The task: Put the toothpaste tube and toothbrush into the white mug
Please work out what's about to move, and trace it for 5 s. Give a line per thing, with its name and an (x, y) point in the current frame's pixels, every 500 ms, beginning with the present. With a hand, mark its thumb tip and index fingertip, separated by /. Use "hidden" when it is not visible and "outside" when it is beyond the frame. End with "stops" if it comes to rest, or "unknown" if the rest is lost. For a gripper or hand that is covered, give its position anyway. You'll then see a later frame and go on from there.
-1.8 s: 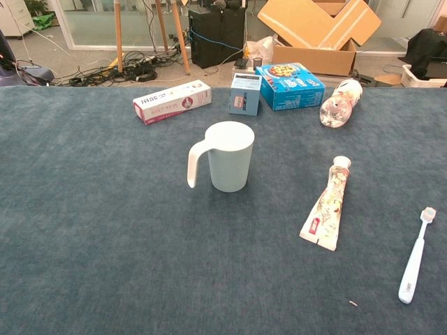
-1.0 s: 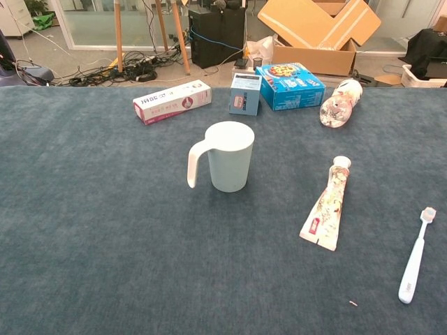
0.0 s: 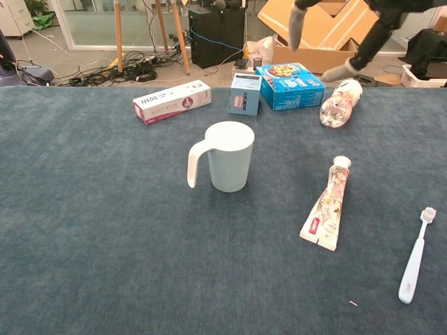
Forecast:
white mug: (226, 155) (226, 155) (226, 155) (226, 155) (226, 155) (225, 154) (226, 152) (238, 150) (253, 127) (281, 105) (301, 97)
five-fingered robot hand: (323, 78)/(294, 49) (286, 109)/(261, 86) (262, 135)/(240, 116) (255, 149)/(235, 132) (247, 153)/(231, 140) (244, 153)/(233, 145) (243, 150)/(238, 142) (252, 144)/(246, 135) (269, 121)/(262, 109) (298, 102)/(291, 90) (318, 96)/(313, 83)

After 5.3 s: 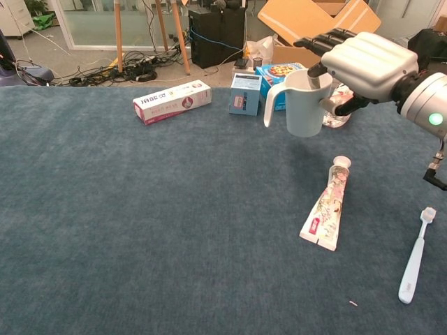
white mug: (304, 101) (311, 117) (323, 130) (330, 133) (337, 135) stops
five-fingered robot hand: (321, 103)/(316, 89) (327, 119)/(323, 107) (338, 132)/(335, 120) (347, 137)/(344, 125) (359, 148)/(350, 130) (365, 138)/(345, 112) (371, 140)/(338, 113) (359, 157)/(323, 136) (350, 170)/(316, 152) (348, 176)/(314, 159) (342, 178)/(309, 160)

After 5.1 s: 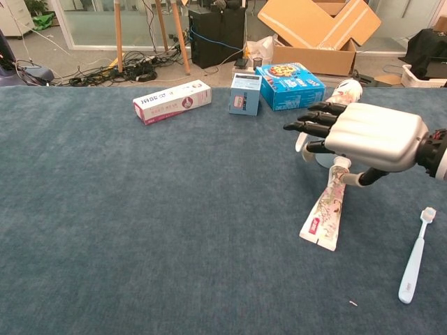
floral toothpaste tube: (329, 206) (329, 206) (329, 206) (329, 206) (329, 206) (330, 207) (332, 207) (332, 207) (331, 199) (329, 173) (333, 136)
five-fingered robot hand: (341, 178)/(309, 161) (334, 167)/(301, 148) (339, 168)/(312, 151) (344, 176)/(320, 161) (346, 185)/(322, 172) (345, 189)/(324, 178) (347, 190)/(332, 180) (348, 189)/(337, 180) (348, 182)/(340, 172) (348, 160)/(341, 148) (354, 125)/(348, 110)

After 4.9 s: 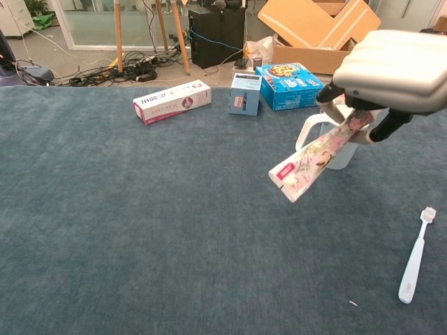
floral toothpaste tube: (328, 147) (363, 64) (388, 42) (390, 56) (387, 76) (374, 89) (362, 98) (354, 107) (352, 115) (350, 119) (346, 118)
five-fingered robot hand: (348, 136)/(342, 122) (393, 51)/(388, 35) (419, 25)/(413, 10) (416, 41)/(411, 25) (410, 62)/(406, 46) (396, 75)/(390, 64) (381, 83)/(376, 71) (373, 92)/(367, 82) (371, 98)/(365, 88) (366, 104)/(358, 94) (360, 106)/(349, 97)

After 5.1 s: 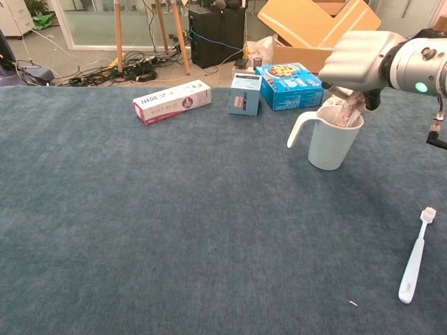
five-fingered robot hand: (358, 106)/(348, 97) (356, 103)/(338, 93) (361, 88)/(339, 75) (383, 103)/(354, 84) (402, 174)/(371, 153) (415, 226)/(390, 208) (428, 258)/(408, 242) (434, 275)/(413, 259) (433, 283)/(412, 267) (426, 287)/(405, 272) (423, 289)/(404, 274)

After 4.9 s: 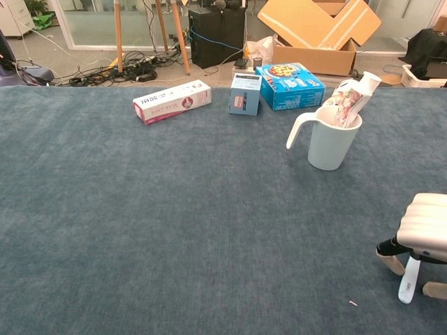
light blue toothbrush: (415, 256) (423, 260) (434, 260) (431, 248) (422, 223) (419, 202) (412, 159) (394, 97) (381, 61) (374, 59) (369, 77)
five-fingered robot hand: (423, 289)/(403, 274) (422, 289)/(412, 275) (423, 285)/(422, 271) (422, 271)/(425, 257) (417, 246)/(426, 232) (416, 218)/(428, 203) (408, 171)/(425, 154) (393, 104)/(412, 83) (380, 63)/(399, 47) (373, 53)/(391, 40) (368, 69)/(384, 59)

